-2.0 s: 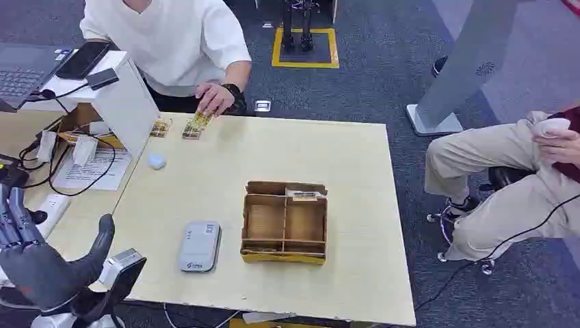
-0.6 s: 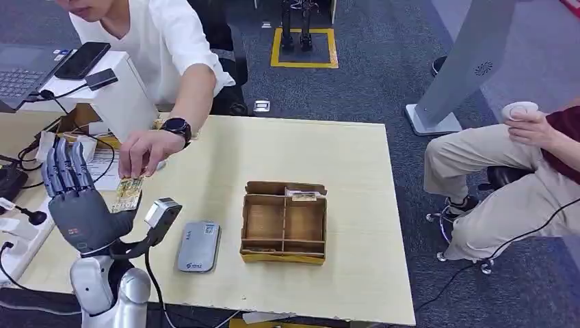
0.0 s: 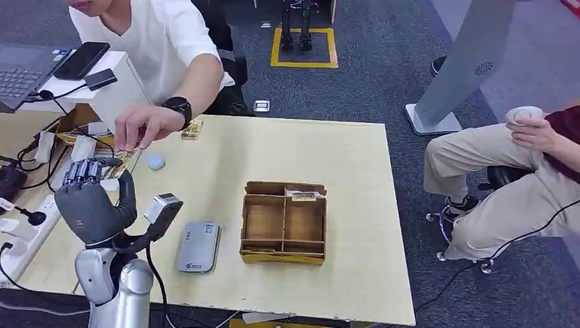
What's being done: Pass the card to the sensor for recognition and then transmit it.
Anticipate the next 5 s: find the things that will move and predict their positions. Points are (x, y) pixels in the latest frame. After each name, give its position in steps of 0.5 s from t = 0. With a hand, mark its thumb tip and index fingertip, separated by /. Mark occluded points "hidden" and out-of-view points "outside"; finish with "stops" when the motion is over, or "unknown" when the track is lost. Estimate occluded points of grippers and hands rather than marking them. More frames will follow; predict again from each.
yellow picture card: (120, 166) (115, 168) (111, 171) (114, 180) (128, 198) (142, 216) (161, 230) (174, 237) (186, 238) (180, 233) (162, 206)
gray card reader: (199, 246) (199, 246) (199, 246) (199, 246) (199, 246) (199, 246) (186, 241) (181, 238) stops
white handheld controller: (525, 117) (522, 139) (518, 161) (515, 176) (510, 180) (506, 184) (503, 185) (502, 184) (503, 180) (519, 150) (514, 114)
robot hand: (125, 172)/(119, 162) (123, 170)/(117, 162) (122, 168)/(116, 161) (124, 175)/(119, 170) (134, 196)/(129, 191) (143, 218)/(139, 212) (160, 234)/(156, 228) (175, 242)/(171, 235) (187, 244)/(183, 237) (181, 239)/(177, 231) (159, 213)/(153, 205)
human hand with wristwatch: (126, 141)/(118, 150) (156, 136)/(150, 145) (185, 131)/(183, 141) (202, 134)/(202, 144) (200, 148)/(202, 159) (197, 163)/(201, 173) (176, 197)/(177, 213) (182, 199)/(191, 211) (193, 179)/(200, 189) (191, 159)/(196, 171) (181, 136)/(190, 154)
bare human hand on the right: (517, 120)/(507, 126) (516, 142)/(509, 149) (515, 164)/(511, 172) (513, 179)/(510, 187) (509, 181)/(504, 189) (505, 183)/(497, 191) (503, 185)/(495, 191) (502, 184)/(494, 190) (506, 174)/(495, 186) (525, 141)/(506, 153) (524, 105)/(501, 118)

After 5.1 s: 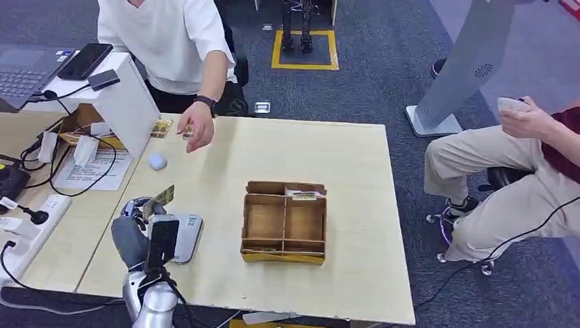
yellow picture card: (159, 201) (163, 156) (172, 138) (172, 111) (160, 124) stops
white handheld controller: (513, 107) (489, 88) (497, 94) (514, 111) (535, 118) (565, 122) (578, 130) hidden hidden hidden hidden
robot hand: (155, 207)/(149, 200) (155, 164)/(149, 157) (168, 146)/(159, 139) (189, 151)/(149, 122) (204, 152)/(150, 120) (207, 152)/(150, 120) (206, 164)/(147, 129) (208, 198)/(149, 153) (209, 231)/(150, 178) (240, 263)/(204, 194) (262, 285)/(246, 214)
human hand with wristwatch: (179, 131)/(189, 150) (163, 142)/(180, 156) (185, 128)/(185, 139) (179, 101)/(175, 107) (158, 113)/(161, 123) (154, 116)/(156, 132) (157, 120)/(157, 132) (184, 130)/(187, 139) (211, 140)/(217, 147) stops
bare human hand on the right: (524, 98)/(500, 111) (499, 80)/(475, 91) (508, 86)/(480, 94) (524, 100)/(495, 117) (544, 107)/(519, 123) (571, 113)/(554, 128) (578, 120)/(572, 130) (578, 120)/(571, 131) (578, 121)/(570, 132) (578, 115)/(571, 125) (575, 105)/(568, 114)

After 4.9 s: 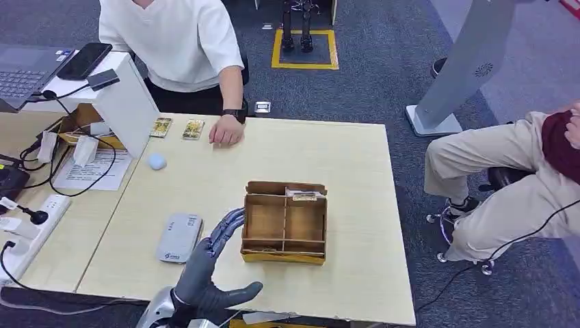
divided cardboard box: (285, 223) (285, 223) (285, 223) (285, 223) (285, 223) (285, 223) (285, 223) (285, 223) (285, 223) (285, 223) (279, 207)
yellow picture card: (305, 197) (305, 197) (305, 197) (305, 197) (305, 197) (305, 197) (305, 197) (305, 197) (305, 197) (305, 197) (296, 178)
yellow picture card: (264, 249) (264, 249) (264, 249) (264, 249) (264, 249) (265, 248) (267, 246) (269, 243) (270, 242) (270, 242) (268, 225)
yellow picture card: hidden hidden hidden hidden hidden hidden hidden hidden (312, 244) (312, 244) (305, 221)
white handheld controller: hidden (574, 113) (565, 117) (554, 119) (543, 121) (537, 122) (537, 122) (537, 122) (538, 122) (534, 122) (527, 125)
robot hand: (261, 285)/(244, 213) (265, 283)/(256, 220) (262, 275)/(264, 219) (261, 276)/(267, 223) (261, 277)/(271, 228) (261, 278)/(273, 230) (262, 277)/(273, 231) (263, 276)/(273, 231) (263, 275)/(269, 228) (262, 262)/(260, 216) (255, 253)/(251, 208)
human hand with wristwatch: (211, 140)/(216, 146) (211, 140)/(216, 146) (211, 140)/(216, 146) (211, 140)/(216, 146) (211, 140)/(216, 146) (211, 140)/(216, 146) (211, 140)/(215, 146) (210, 140)/(215, 146) (213, 144)/(218, 150) (273, 179)/(267, 188) (252, 155)/(256, 163)
bare human hand on the right: (577, 105)/(570, 113) (568, 107)/(559, 116) (559, 110)/(549, 120) (548, 113)/(539, 122) (537, 117)/(529, 125) (531, 119)/(523, 127) (531, 120)/(524, 129) (532, 120)/(524, 130) (534, 121)/(526, 130) (528, 120)/(521, 130) (520, 121)/(514, 131)

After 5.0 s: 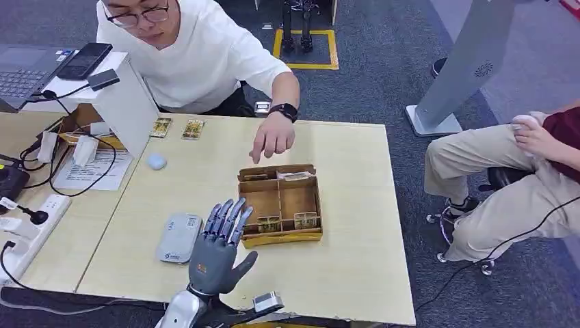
divided cardboard box: (279, 207) (279, 207) (279, 207) (279, 207) (279, 207) (277, 211) (275, 218) (276, 220) (280, 224) stops
yellow picture card: (296, 178) hidden (298, 180) hidden hidden (296, 187) (294, 196) (296, 199) (301, 203) stops
yellow picture card: (268, 225) (268, 225) (266, 226) hidden hidden hidden hidden (256, 246) stops
yellow picture card: (305, 221) (305, 221) (300, 221) hidden (302, 229) (297, 236) (289, 247) (291, 250) (294, 255) (294, 255) (295, 247)
robot hand: (255, 253)/(251, 208) (258, 257)/(258, 212) (257, 258)/(256, 212) (257, 258)/(254, 211) (257, 258)/(253, 211) (256, 257)/(253, 211) (256, 257)/(253, 211) (257, 255)/(254, 210) (254, 246)/(256, 229) (256, 244)/(259, 236) (266, 259)/(270, 240)
human hand with wristwatch: (252, 155)/(256, 163) (306, 224)/(320, 227) (270, 228)/(291, 241) (281, 227)/(286, 243) (290, 204)/(295, 208) (277, 176)/(292, 179) (253, 175)/(282, 179) (250, 179)/(271, 184) stops
bare human hand on the right: (520, 121)/(514, 131) (518, 123)/(513, 134) (517, 124)/(513, 135) (517, 124)/(513, 135) (517, 125)/(513, 135) (518, 125)/(513, 134) (517, 125)/(512, 133) (514, 126)/(508, 134) stops

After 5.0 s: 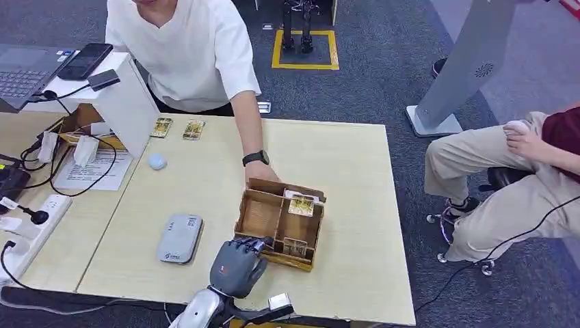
divided cardboard box: (281, 224) (281, 224) (282, 224) (282, 224) (281, 226) (281, 226) (281, 226) (281, 226) (283, 230) (286, 235) (281, 219)
yellow picture card: (302, 206) (302, 206) (302, 206) (302, 206) (301, 208) (301, 208) (301, 208) (301, 208) (303, 212) (307, 217) (301, 210)
yellow picture card: (295, 247) (295, 247) (295, 247) (294, 247) (294, 250) (294, 250) (294, 250) (294, 250) (297, 255) (300, 261) (297, 242)
robot hand: (266, 259)/(270, 240) (266, 258)/(267, 229) (267, 257)/(265, 219) (268, 256)/(263, 211) (267, 256)/(264, 212) (266, 256)/(264, 212) (264, 253)/(263, 213) (264, 256)/(262, 211) (265, 256)/(262, 211) (265, 256)/(262, 211) (264, 254)/(263, 219)
human hand with wristwatch: (249, 183)/(268, 188) (249, 181)/(260, 187) (249, 179)/(252, 186) (247, 176)/(242, 184) (236, 179)/(235, 187) (236, 223)/(262, 230) (213, 233)/(231, 235) (215, 184)/(214, 194) (229, 180)/(230, 188) (244, 191)/(253, 192) (252, 177)/(263, 178)

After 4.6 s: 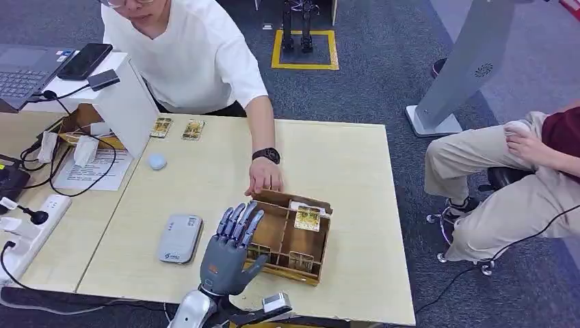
divided cardboard box: (286, 236) (280, 215) (274, 193) (274, 196) (276, 205) (282, 216) (288, 223) (294, 229) (295, 231) stops
yellow picture card: (307, 218) (299, 208) (291, 198) (291, 199) (293, 207) (298, 220) (303, 228) (308, 234) (309, 237) stops
yellow picture card: (259, 253) (256, 231) (252, 209) (252, 211) hidden hidden hidden (263, 250) stops
yellow picture card: (301, 262) (296, 237) (291, 212) (292, 214) (293, 224) (297, 238) (302, 247) (306, 254) (306, 258) stops
white handheld controller: (517, 130) (517, 131) (517, 131) (517, 131) (516, 131) (515, 133) (513, 135) (511, 138) stops
robot hand: (266, 256)/(262, 211) (264, 253)/(263, 222) (263, 250)/(265, 232) (264, 255)/(264, 215) (264, 257)/(262, 213) (263, 257)/(261, 214) (261, 257)/(262, 217) (260, 257)/(262, 221) (257, 255)/(260, 229) (256, 255)/(257, 238) (258, 264)/(255, 242)
human hand with wristwatch: (246, 193)/(257, 193) (253, 173)/(265, 175) (260, 153)/(272, 157) (263, 156)/(272, 159) (258, 164)/(268, 168) (253, 174)/(265, 179) (256, 183)/(270, 185) (259, 191)/(275, 190) stops
bare human hand on the left: outside outside (227, 118)/(224, 123) (243, 199)/(240, 209) (217, 151)/(213, 162) (193, 90)/(191, 96) (174, 87)/(171, 94) (159, 85)/(156, 93) stops
bare human hand on the right: (511, 130)/(506, 138) (511, 130)/(505, 138) (510, 130)/(505, 139) (510, 130)/(505, 139) (510, 130)/(505, 139) (508, 131)/(504, 140) (506, 134)/(502, 142) (505, 136)/(500, 144) stops

